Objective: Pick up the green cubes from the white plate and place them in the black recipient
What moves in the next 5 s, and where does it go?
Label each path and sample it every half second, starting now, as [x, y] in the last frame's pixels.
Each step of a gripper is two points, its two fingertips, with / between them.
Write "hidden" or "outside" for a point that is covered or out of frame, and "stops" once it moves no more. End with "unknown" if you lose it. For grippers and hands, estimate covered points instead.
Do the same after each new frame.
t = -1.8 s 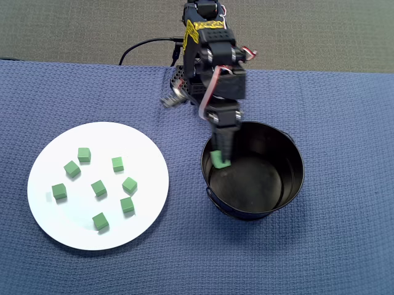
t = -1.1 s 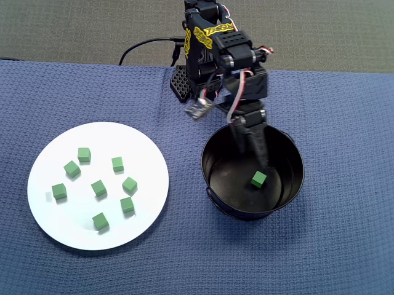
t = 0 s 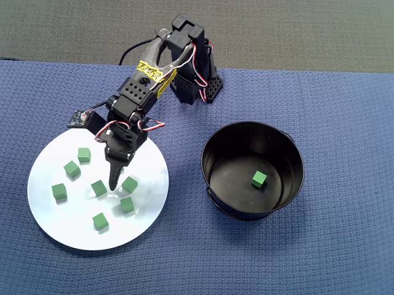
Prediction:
green cube: [129, 185] [129, 185] [129, 185] [129, 185] [129, 185] [130, 184] [131, 181] [144, 164] [215, 162] [259, 170] [242, 185]
gripper: [126, 164]/[118, 186] [126, 170]/[114, 183] [139, 182]/[129, 194] [142, 180]/[132, 191] [140, 178]/[132, 187] [136, 181]/[129, 189] [135, 181]/[134, 182] [146, 163]/[144, 165] [214, 159]/[214, 160] [258, 167]/[259, 168] [236, 168]/[240, 179]

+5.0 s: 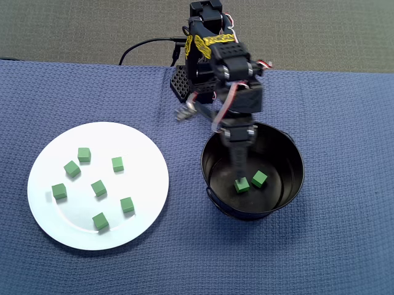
green cube: [118, 164] [118, 164] [118, 164] [118, 164] [118, 164] [118, 165] [117, 161] [114, 154] [177, 153] [240, 152] [226, 187]
gripper: [236, 168]/[240, 179] [147, 157]/[145, 163] [126, 154]/[125, 165] [119, 157]/[122, 169] [115, 155]/[119, 167] [114, 162]/[117, 174] [116, 164]/[117, 166] [114, 156]/[114, 158] [180, 151]/[181, 152] [240, 153]/[241, 155] [231, 154]/[254, 176]

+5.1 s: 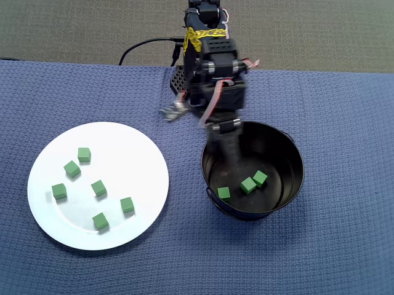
green cube: [84, 155] [84, 155] [84, 155] [84, 155] [84, 155] [84, 155] [84, 155] [84, 155] [103, 154] [122, 154] [151, 155]
gripper: [216, 156]/[236, 180] [132, 146]/[127, 176] [116, 148]/[111, 171] [106, 148]/[101, 168] [96, 153]/[93, 174] [93, 154]/[94, 175] [88, 149]/[89, 170] [81, 152]/[82, 170] [81, 151]/[81, 153] [86, 145]/[86, 146] [155, 158]/[155, 159]

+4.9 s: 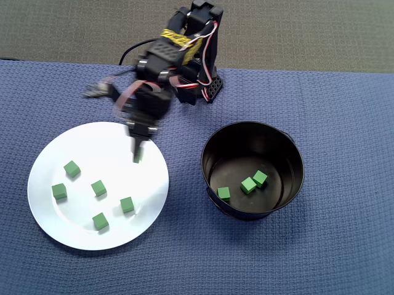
green cube: [248, 186] [248, 186] [255, 190] stops
green cube: [137, 154] [206, 159] [225, 169] [220, 165] stops
green cube: [127, 205] [127, 205] [127, 205] [127, 205] [127, 205] [127, 205] [127, 205] [127, 205] [127, 205] [125, 200] [139, 186]
gripper: [131, 153]/[130, 154] [226, 160]/[227, 161] [235, 158]/[247, 171] [174, 154]/[175, 167] [107, 167]/[103, 182] [108, 180]/[112, 198] [117, 190]/[122, 207] [124, 196]/[129, 212] [124, 199]/[128, 213] [127, 201]/[127, 203] [124, 184]/[124, 186]

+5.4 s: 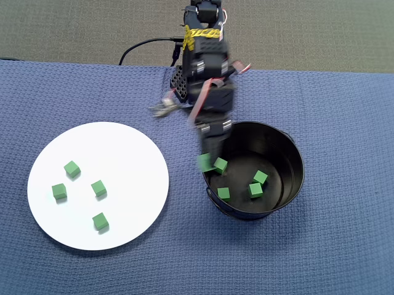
green cube: [260, 178] [264, 183] [271, 191] stops
green cube: [207, 162] [242, 155] [232, 167] stops
green cube: [99, 188] [99, 188] [99, 188] [99, 188] [99, 189] [99, 189] [101, 184] [119, 172] [199, 159] [228, 174] [231, 178]
gripper: [200, 164]/[201, 165] [248, 149]/[258, 155] [160, 177]/[161, 191] [104, 173]/[100, 188] [101, 183]/[109, 201] [99, 187]/[108, 204] [94, 186]/[95, 189] [108, 168]/[108, 170] [197, 158]/[198, 159] [231, 160]/[240, 166] [152, 170]/[156, 184]

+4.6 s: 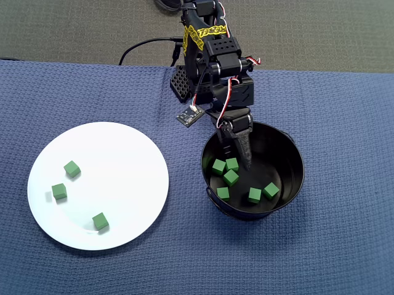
green cube: [100, 221] [100, 221] [100, 221] [100, 221] [100, 221] [100, 221] [100, 221] [98, 218] [94, 215] [125, 201] [178, 181]
gripper: [230, 159]/[243, 168] [122, 168]/[123, 183] [78, 168]/[74, 184] [77, 180]/[86, 198] [73, 192]/[84, 210] [85, 208]/[98, 224] [90, 214]/[102, 227] [91, 217]/[101, 229] [92, 216]/[93, 218] [89, 199]/[90, 201] [156, 170]/[157, 171]

